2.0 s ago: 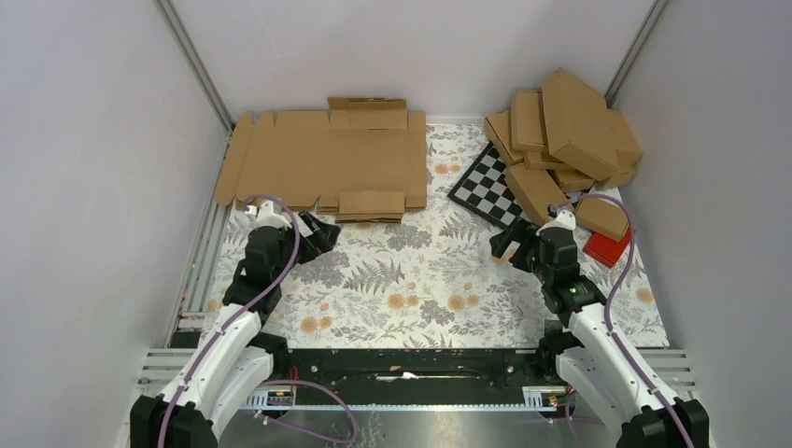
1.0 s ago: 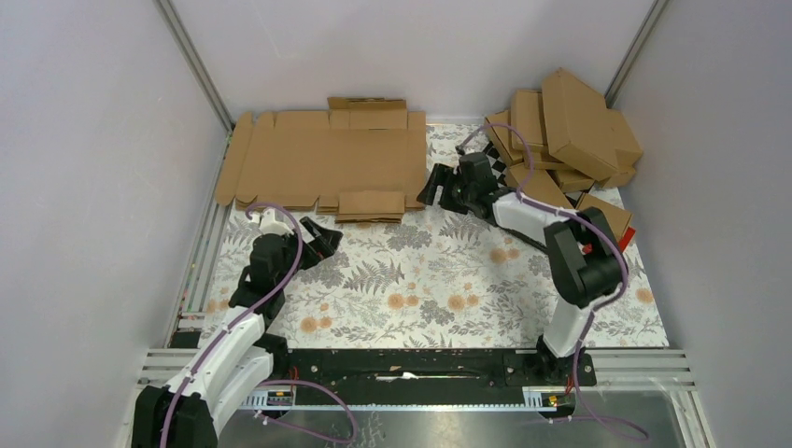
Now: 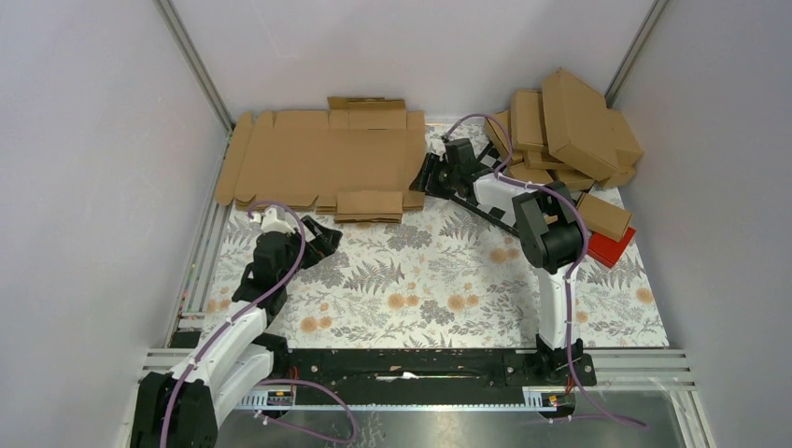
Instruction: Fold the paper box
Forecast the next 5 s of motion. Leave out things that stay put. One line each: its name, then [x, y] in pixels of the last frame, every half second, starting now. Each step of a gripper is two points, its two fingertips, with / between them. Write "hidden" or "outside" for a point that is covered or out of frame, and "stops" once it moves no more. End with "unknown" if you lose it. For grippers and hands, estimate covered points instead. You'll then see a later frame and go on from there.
flat brown cardboard box blank: [325, 160] [324, 159] [322, 158] [321, 157] [321, 157] [323, 156] [346, 164] [381, 196] [406, 214] [405, 215] [412, 214]
robot's left gripper: [315, 245]/[339, 232] [315, 245]/[339, 232] [315, 245]/[339, 232] [315, 244]/[339, 232] [315, 244]/[339, 231] [314, 243]/[338, 231] [310, 239]/[333, 228] [298, 228]/[323, 213] [288, 235]/[314, 216] [308, 232]/[325, 219] [324, 217]/[324, 217]
robot's right gripper: [411, 187]/[425, 192] [409, 185]/[422, 189] [406, 181]/[418, 185] [404, 176]/[417, 180] [401, 172]/[413, 178] [410, 170]/[410, 170] [438, 163]/[438, 163] [473, 222]/[473, 222] [495, 233]/[495, 233] stops

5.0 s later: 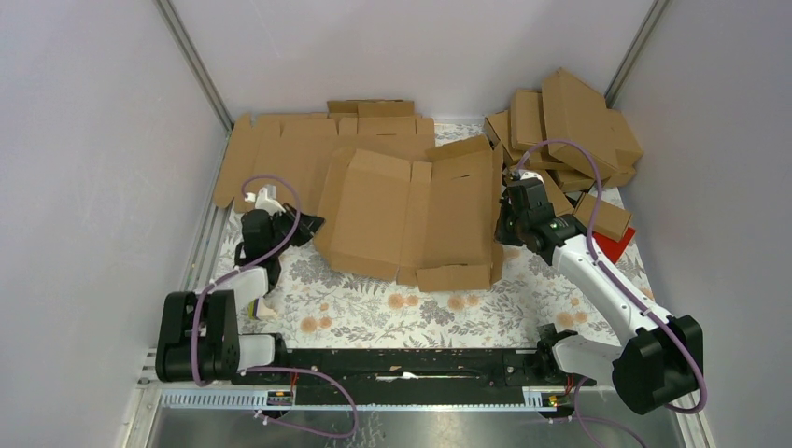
flat brown cardboard box blank: [412, 214] [412, 218] [412, 222] [414, 230] [416, 240] [418, 250] [416, 252] [417, 251] [413, 252] [403, 255] [397, 259]
robot's left gripper: [324, 219]/[324, 219] [338, 198]/[338, 198] [342, 203]/[342, 203] [344, 211]/[344, 211] [344, 213]/[344, 213] [331, 217]/[331, 217] [330, 217]/[330, 217] [340, 218]/[351, 215] [332, 216]/[351, 210] [322, 220]/[342, 215] [323, 207]/[332, 205]
robot's right gripper: [497, 233]/[497, 233] [487, 231]/[487, 231] [473, 242]/[491, 243] [481, 236]/[499, 239] [498, 231]/[528, 241] [499, 253]/[525, 269] [496, 255]/[518, 271] [501, 250]/[501, 250] [501, 246]/[501, 246] [495, 247]/[495, 247] [491, 248]/[491, 248]

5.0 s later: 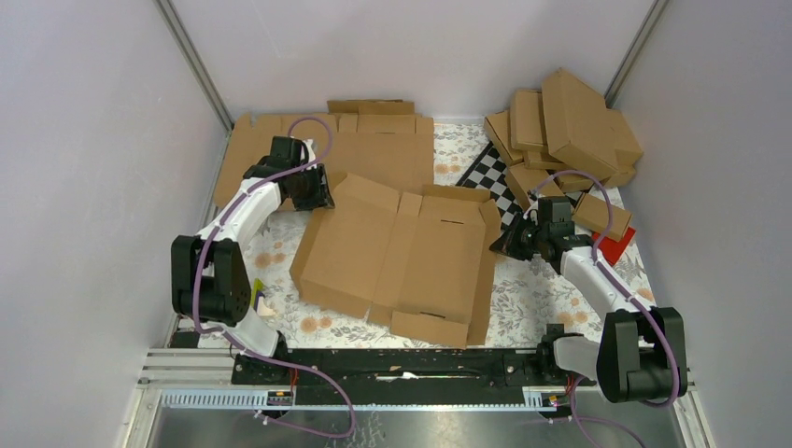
flat brown cardboard box blank: [397, 259] [397, 249] [392, 193] [392, 194] [398, 198] [400, 202] [395, 204] [389, 204] [383, 203] [384, 205] [388, 208]
robot's left gripper: [323, 207]/[333, 205] [324, 192]/[324, 192] [322, 150]/[322, 150] [323, 171]/[323, 171] [323, 191]/[323, 191] [320, 195]/[320, 195] [316, 197]/[316, 197] [313, 197]/[313, 197] [313, 190]/[313, 190] [316, 177]/[316, 177] [322, 183]/[322, 183]
robot's right gripper: [491, 247]/[491, 247] [489, 236]/[489, 236] [479, 181]/[479, 181] [464, 164]/[466, 164] [453, 202]/[479, 202] [449, 236]/[478, 237] [446, 263]/[477, 257] [441, 270]/[472, 258] [436, 271]/[465, 255] [432, 268]/[461, 251] [426, 276]/[455, 262]

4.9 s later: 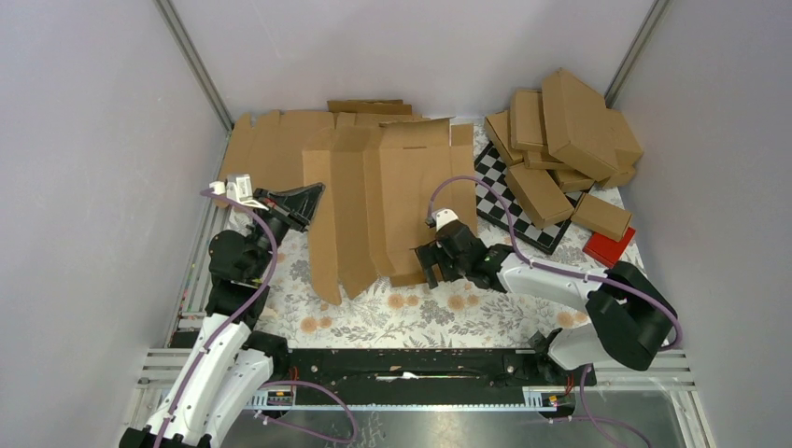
flat brown cardboard box blank: [386, 208] [397, 212] [398, 204] [412, 206] [418, 210] [412, 205] [404, 204] [391, 201] [391, 189] [406, 189] [420, 194]
robot's left gripper: [321, 182]/[321, 182] [336, 193]/[336, 193] [352, 224]/[352, 224] [383, 239]/[383, 239] [391, 238]/[391, 238] [378, 231]/[378, 231] [345, 238]/[352, 238] [307, 201]/[343, 197] [330, 159]/[330, 159] [336, 172]/[336, 172] [358, 192]/[358, 192]
robot's right gripper: [427, 275]/[456, 260] [429, 275]/[446, 269] [435, 250]/[445, 248] [432, 246]/[447, 244] [437, 256]/[451, 254] [443, 267]/[448, 267] [443, 261]/[446, 261] [443, 261]/[445, 260] [443, 260]/[445, 260] [440, 259]/[448, 259] [434, 237]/[463, 229]

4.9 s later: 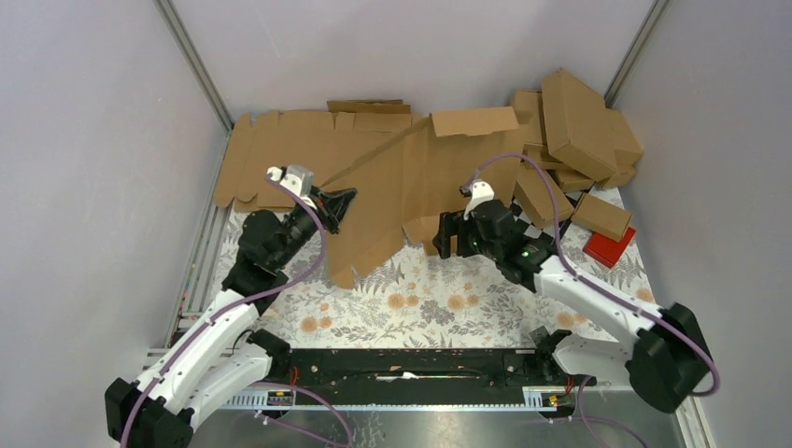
flat brown cardboard box blank: [418, 191] [429, 209] [436, 210] [448, 221] [446, 226] [445, 228] [418, 214] [398, 214] [387, 217] stops
robot's left gripper: [355, 188]/[355, 188] [367, 205]/[367, 205] [367, 208]/[367, 208] [344, 201]/[373, 216] [380, 158]/[408, 181] [406, 195]/[406, 195] [379, 185]/[379, 185] [362, 187]/[362, 187] [348, 193]/[348, 193] stops
robot's right gripper: [434, 240]/[462, 233] [458, 164]/[488, 179] [484, 139]/[495, 166] [493, 148]/[493, 148] [496, 150]/[496, 150] [497, 152]/[498, 155] [478, 178]/[501, 191] [465, 225]/[495, 231] [455, 233]/[480, 240] [433, 262]/[455, 264] [404, 282]/[422, 280]

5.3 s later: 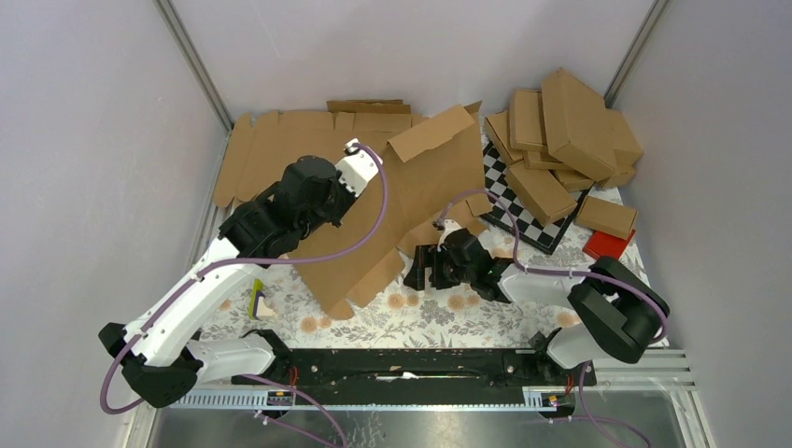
flat brown cardboard box blank: [390, 214] [391, 208] [392, 210] [390, 205] [389, 205] [389, 207] [389, 207] [389, 207] [380, 212] [365, 224] [364, 228]
robot's right gripper: [405, 280]/[429, 277] [392, 263]/[415, 247] [370, 263]/[392, 244] [397, 255]/[423, 238] [421, 238]/[451, 227] [474, 193]/[502, 197] [453, 164]/[473, 158] [461, 150]/[481, 140] [458, 157]/[467, 151] [428, 196]/[437, 190] [428, 213]/[444, 205]

